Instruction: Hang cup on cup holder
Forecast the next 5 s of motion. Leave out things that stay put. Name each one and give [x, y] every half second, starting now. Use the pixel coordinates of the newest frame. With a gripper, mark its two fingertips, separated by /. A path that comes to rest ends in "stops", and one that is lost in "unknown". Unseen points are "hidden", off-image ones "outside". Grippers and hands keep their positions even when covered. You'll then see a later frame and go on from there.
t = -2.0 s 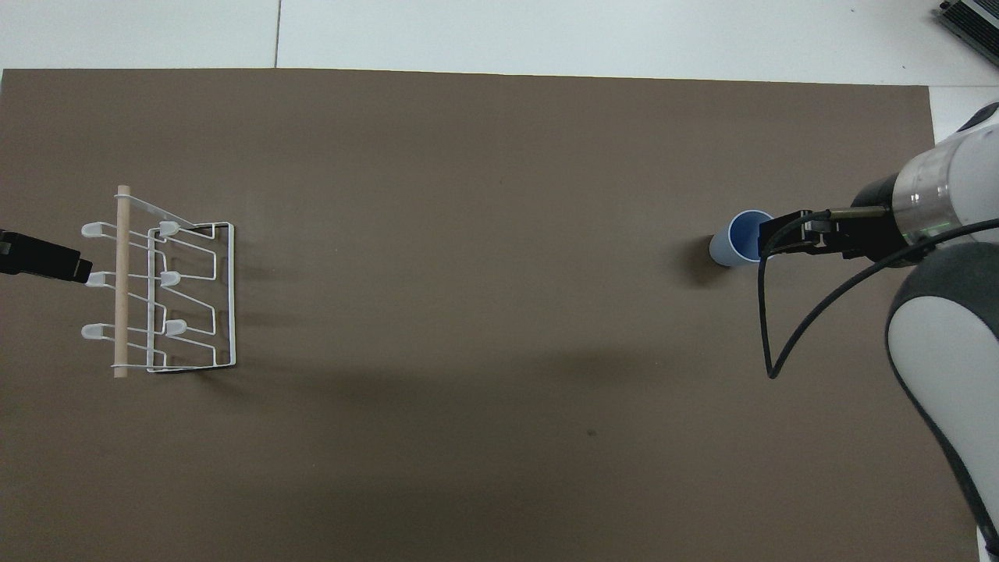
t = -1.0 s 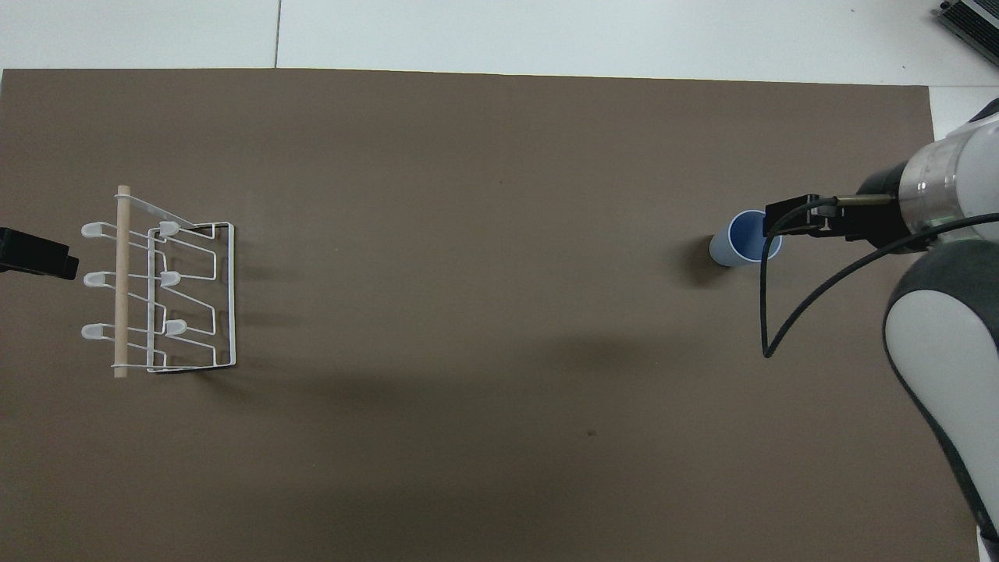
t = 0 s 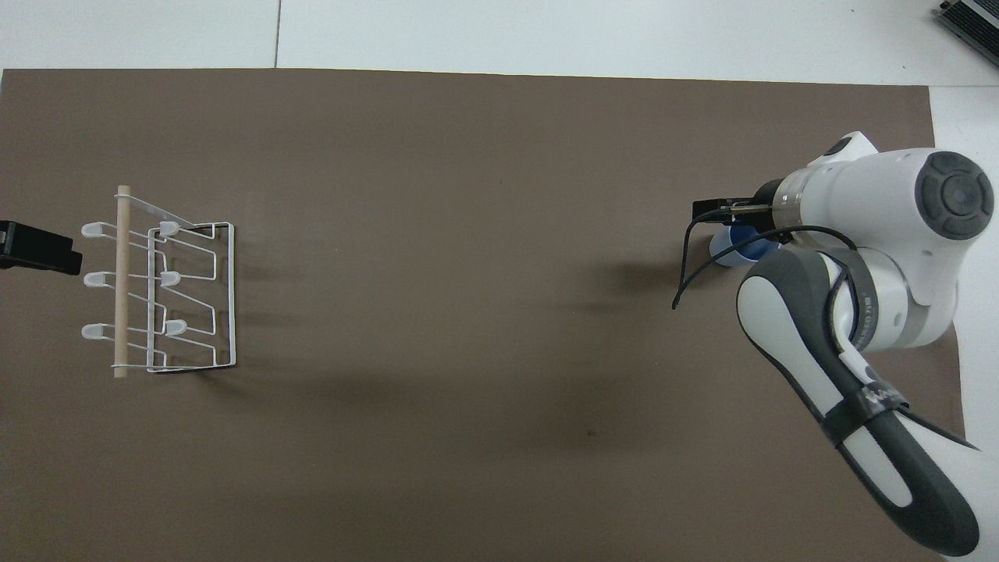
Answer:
light blue cup: [741, 239] [741, 239] [741, 237] [740, 228] [740, 222] [750, 213] [775, 201] [800, 199] [801, 231] [673, 257] [528, 295]
robot's left gripper: [69, 263]/outside [69, 263]/outside [68, 263]/outside [66, 258]/outside [63, 255]/outside [66, 255]/outside [68, 256]/outside [77, 255]/outside [82, 257]/outside [92, 257]/[7, 251] [98, 267]/[18, 250]
robot's right gripper: [747, 217]/[690, 217] [732, 227]/[678, 228] [737, 225]/[690, 231] [717, 227]/[704, 229] [714, 227]/[709, 227] [719, 219]/[715, 219] [758, 202]/[754, 202] [803, 219]/[798, 220] [775, 237]/[769, 238] [648, 260]/[643, 260] [492, 285]/[487, 284]

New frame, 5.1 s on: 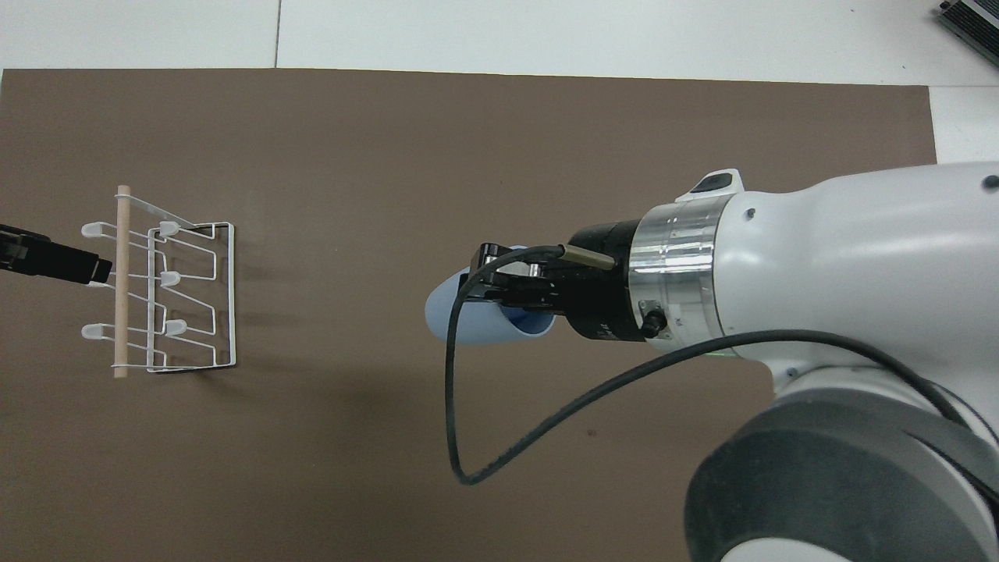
light blue cup: [489, 306] [398, 328] [368, 332] [348, 332] [349, 311] [370, 287] [367, 287] [366, 287] [360, 282] [344, 275] [259, 274]
robot's left gripper: [98, 270]/[19, 249] [101, 281]/[34, 239] [144, 302]/[103, 236] [176, 332]/[166, 250] [233, 346]/[234, 256] [315, 324]/[312, 230] [373, 329]/[368, 240] [374, 322]/[371, 243] [370, 321]/[368, 242] [342, 314]/[339, 236] [239, 307]/[238, 233]
robot's right gripper: [463, 289]/[457, 288] [383, 302]/[377, 298] [339, 297]/[334, 293] [338, 283]/[334, 277] [366, 256]/[363, 250] [368, 249]/[366, 243] [368, 249]/[365, 243] [368, 249]/[365, 243] [378, 261]/[363, 226] [397, 266]/[372, 202] [478, 257]/[437, 216]

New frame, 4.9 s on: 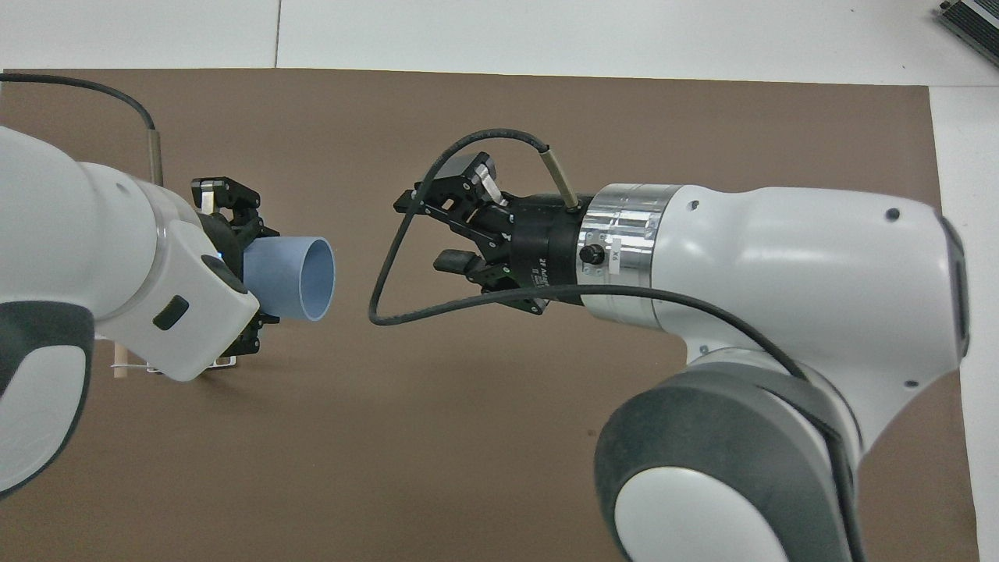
light blue cup: [276, 278] [184, 256] [86, 239] [128, 222] [122, 214] [105, 209] stops
robot's left gripper: [262, 312]/[261, 238] [150, 290]/[150, 216] [94, 275]/[103, 206] [129, 256]/[139, 196] [113, 236]/[124, 178] [102, 236]/[112, 180] [102, 237]/[112, 182] [96, 233]/[106, 177] [97, 235]/[107, 180] [95, 234]/[105, 179] [92, 242]/[103, 175]
robot's right gripper: [448, 257]/[411, 207] [589, 265]/[534, 261] [719, 252]/[659, 268] [845, 231]/[787, 243] [858, 248]/[796, 260] [891, 252]/[826, 261] [897, 251]/[822, 262] [910, 246]/[830, 258] stops

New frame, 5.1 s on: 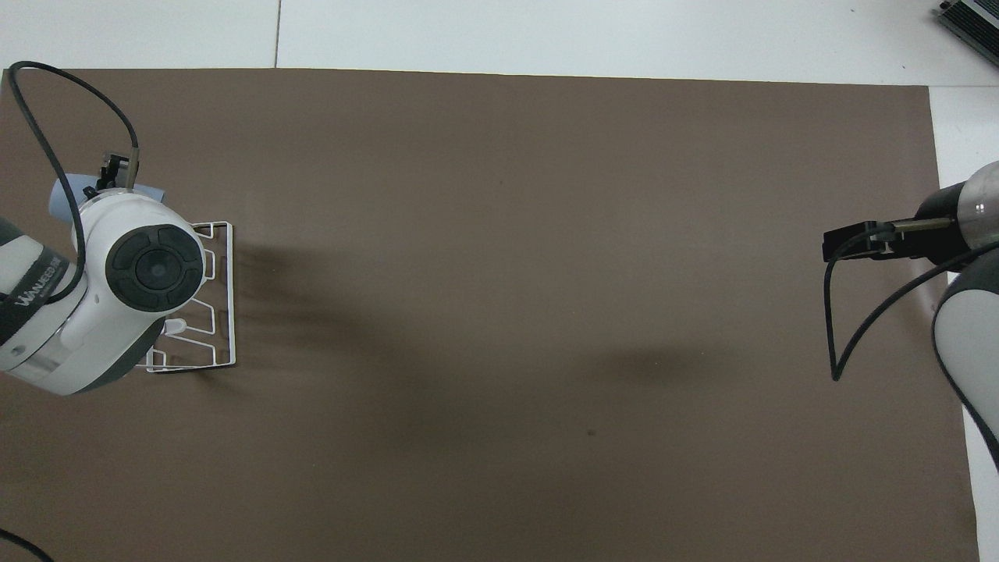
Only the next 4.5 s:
light blue cup: [105, 208] [191, 235] stops
robot's left gripper: [92, 242]/[103, 175] [83, 246]/[83, 175] [85, 264]/[51, 190] [93, 286]/[23, 233] [89, 283]/[6, 250] [71, 280]/outside [65, 285]/outside [55, 285]/outside stops

